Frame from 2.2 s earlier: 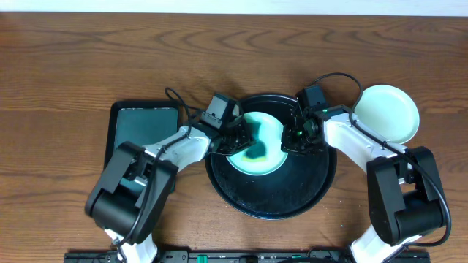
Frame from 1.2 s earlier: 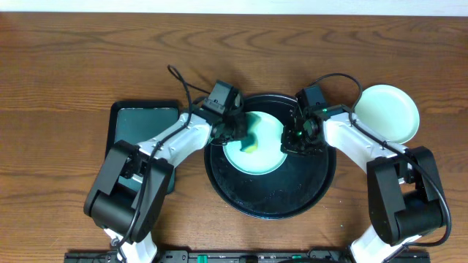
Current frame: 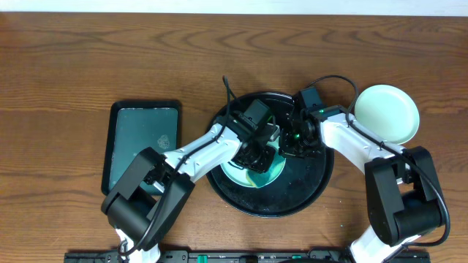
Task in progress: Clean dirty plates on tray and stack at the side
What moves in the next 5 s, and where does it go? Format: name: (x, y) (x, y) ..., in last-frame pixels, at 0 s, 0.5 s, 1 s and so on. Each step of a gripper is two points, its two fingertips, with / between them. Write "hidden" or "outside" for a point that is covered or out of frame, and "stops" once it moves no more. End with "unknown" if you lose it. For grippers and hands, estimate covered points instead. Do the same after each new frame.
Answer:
green and yellow sponge: (263, 167) (253, 146) (241, 131) (228, 137) (198, 138) (160, 137) (146, 148) stops
mint green plate: (253, 156) (252, 151) (252, 148) (249, 149) (247, 151) (249, 152) (249, 153) (249, 153) (252, 153) (254, 144) (256, 125)
robot's left gripper: (267, 167)/(268, 168) (258, 143)/(259, 143) (232, 127)/(233, 127) (219, 134)/(220, 134) (193, 122)/(194, 122) (135, 130)/(137, 129) (141, 145)/(142, 144) (133, 142)/(155, 132) (151, 129)/(181, 120) (156, 130)/(186, 122) (155, 134)/(186, 126)
robot's right gripper: (283, 155)/(283, 155) (283, 157)/(283, 157) (282, 157)/(282, 157) (282, 157)/(282, 157) (280, 157)/(280, 157) (280, 157)/(280, 157) (281, 156)/(281, 156) (281, 156)/(281, 156) (281, 158)/(281, 158) (284, 159)/(284, 159) (288, 130)/(288, 130)

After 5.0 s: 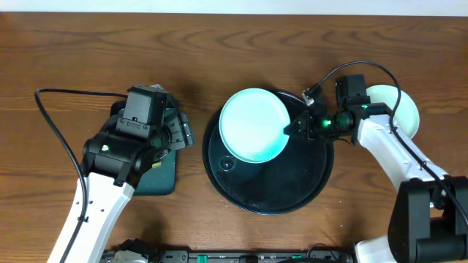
mint green plate: (254, 126) (281, 125) (297, 126) (307, 121) (311, 113) (313, 105) (307, 99) (291, 96) (284, 112) (305, 101) (367, 103)
robot's right gripper: (286, 131)/(286, 131) (321, 128)/(321, 128) (333, 121)/(333, 121) (344, 113)/(344, 113) (323, 92)/(323, 92) (318, 94)/(318, 94) (316, 91)/(316, 91) (302, 89)/(302, 89) (310, 96)/(310, 96) (323, 106)/(323, 106) (412, 129)/(412, 129)

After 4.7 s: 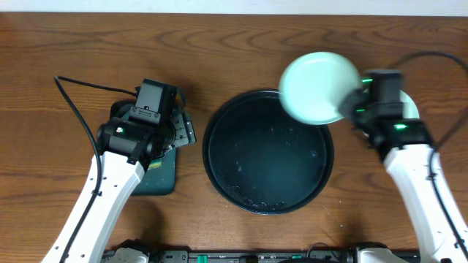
mint green plate: (320, 88) (399, 114) (391, 114) stops
robot's left gripper: (156, 135)/(186, 128) (156, 135)/(186, 128) (156, 135)/(186, 128) (156, 135)/(186, 128) (148, 124)/(180, 119) (98, 147)/(136, 142) (83, 164)/(123, 160) (84, 164)/(123, 160) (81, 167)/(121, 163) (87, 152)/(130, 151) (98, 137)/(136, 135)
robot's right gripper: (359, 105)/(359, 105) (416, 142)/(416, 142) (400, 127)/(408, 148) (399, 124)/(405, 136) (403, 95)/(413, 103) (397, 81)/(438, 95) (382, 107)/(419, 123) (379, 111)/(417, 128) stops

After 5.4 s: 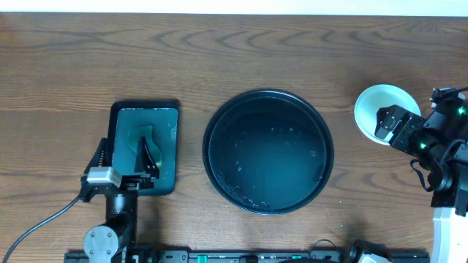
robot's left gripper: (106, 140)/(140, 137) (106, 147)/(135, 140) (114, 154)/(142, 147) stops
robot's right gripper: (379, 111)/(417, 128) (379, 111)/(417, 128) (379, 111)/(417, 128) (379, 111)/(417, 128) (379, 111)/(417, 128) (381, 110)/(422, 124) (353, 143)/(397, 145) (339, 148)/(380, 145) (333, 151)/(373, 146) stops

